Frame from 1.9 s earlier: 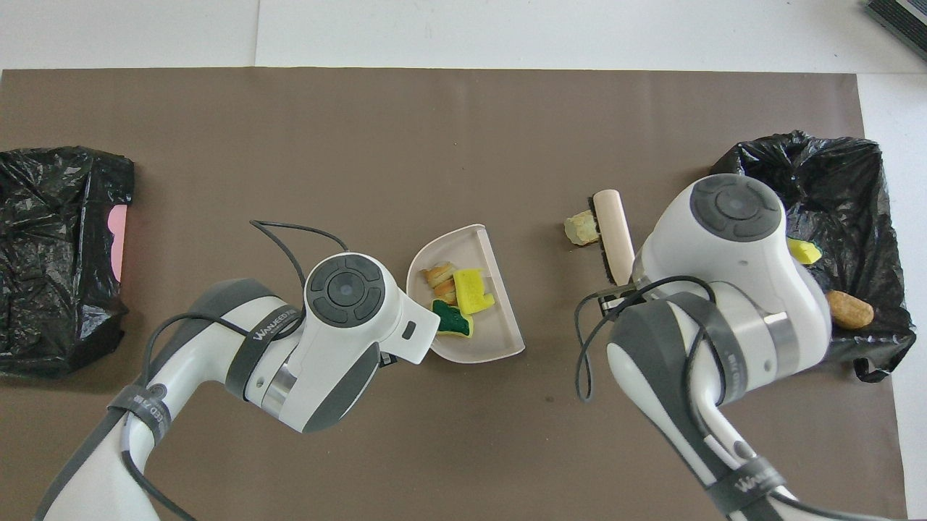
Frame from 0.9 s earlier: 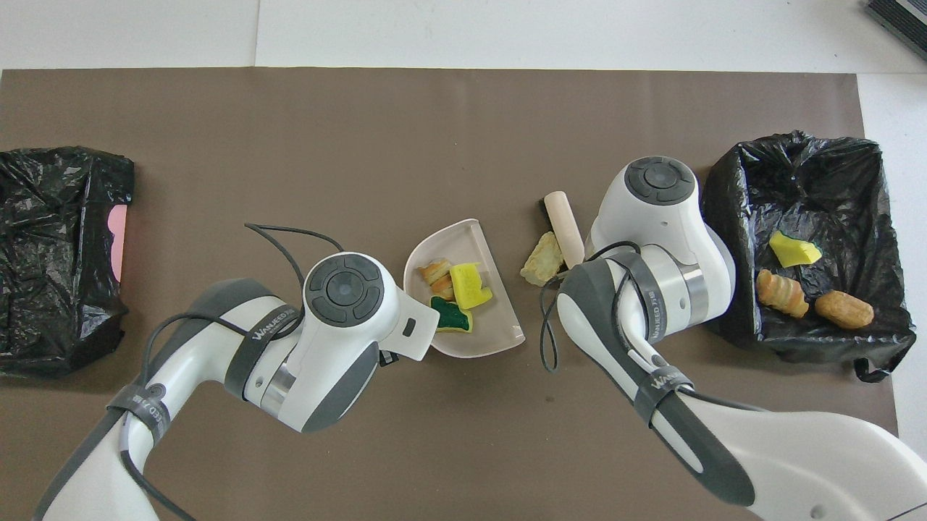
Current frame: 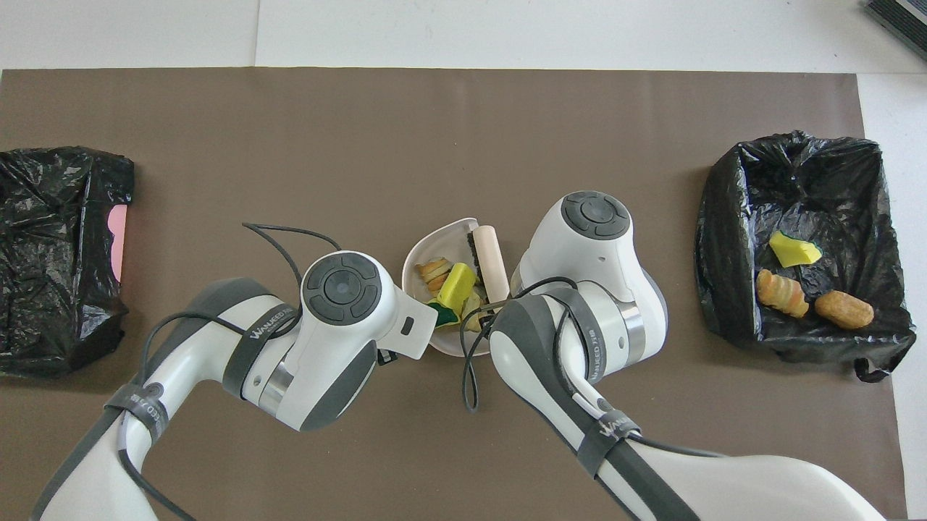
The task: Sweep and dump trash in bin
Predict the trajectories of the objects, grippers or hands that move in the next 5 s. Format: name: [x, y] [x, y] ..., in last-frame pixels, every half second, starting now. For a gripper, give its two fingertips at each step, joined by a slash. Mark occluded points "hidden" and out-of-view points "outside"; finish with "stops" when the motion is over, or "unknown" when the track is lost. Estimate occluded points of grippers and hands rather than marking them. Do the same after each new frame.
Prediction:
beige dustpan: [445, 291] [435, 283] [387, 268] [270, 245] [83, 233] [9, 245] [0, 263] [0, 275] hidden hidden hidden
beige hand brush: [505, 314] [534, 323] [520, 379] [499, 427] [488, 436] stops
pale bread chunk: [474, 308] [474, 304] [429, 292] [316, 272] [125, 253] hidden hidden hidden [14, 295] stops
yellow sponge piece: [458, 287] [460, 277] [416, 261] [299, 236] [90, 220] hidden hidden hidden [17, 245] stops
green and yellow sponge: [439, 313] [433, 305] [380, 289] [259, 269] [65, 267] hidden hidden hidden hidden hidden hidden
small croissant piece: [436, 275] [427, 271] [383, 253] [267, 228] [57, 219] hidden hidden hidden hidden hidden hidden
robot's left gripper: [380, 331]/[373, 314] [371, 325]/[364, 309] [322, 304]/[316, 287] [191, 285]/[185, 266] outside outside outside outside outside outside outside
robot's right gripper: [517, 338]/[502, 341] [548, 351]/[532, 353] [542, 414]/[524, 415] [508, 468]/[491, 469] [497, 467]/[481, 467] [491, 463]/[476, 462] [507, 455]/[455, 454] [538, 388]/[481, 384] [613, 311]/[552, 307] [706, 252]/[640, 243] [786, 240]/[715, 224]

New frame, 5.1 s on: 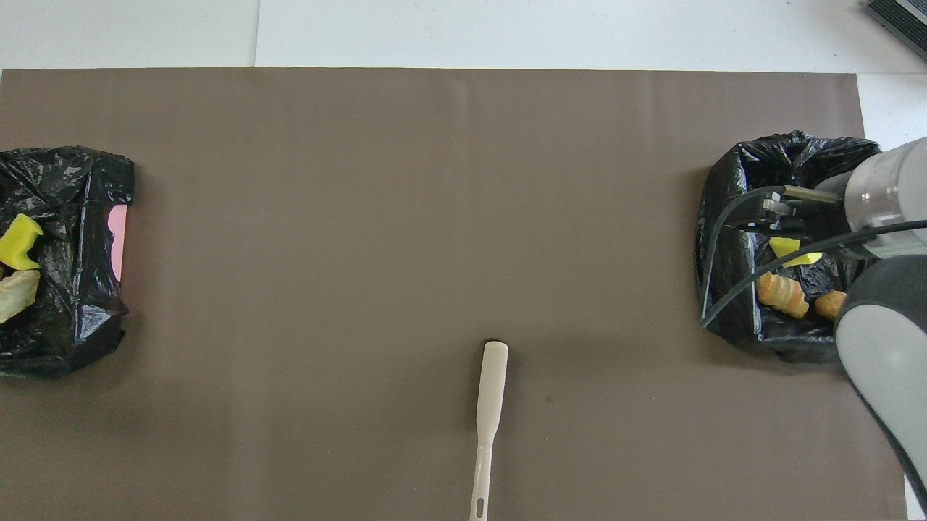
beige dustpan: hidden [0, 239] [107, 209] [247, 192] [370, 185] [439, 190] [461, 194] [466, 201] stops
robot's left gripper: outside outside [10, 277]/outside [197, 255]/[177, 245] [373, 259]/[353, 255] [450, 242]/[431, 241] [474, 245]/[456, 245] [477, 250]/[455, 250] [449, 225]/[391, 226] [286, 217]/[216, 210] [111, 216]/[29, 203]
robot's right gripper: [799, 242]/[726, 225] [872, 252]/[793, 238] [903, 243]/[824, 242] [925, 239]/[841, 242] [925, 239]/[841, 242] [924, 240]/[840, 243] [921, 241]/[838, 244] stops

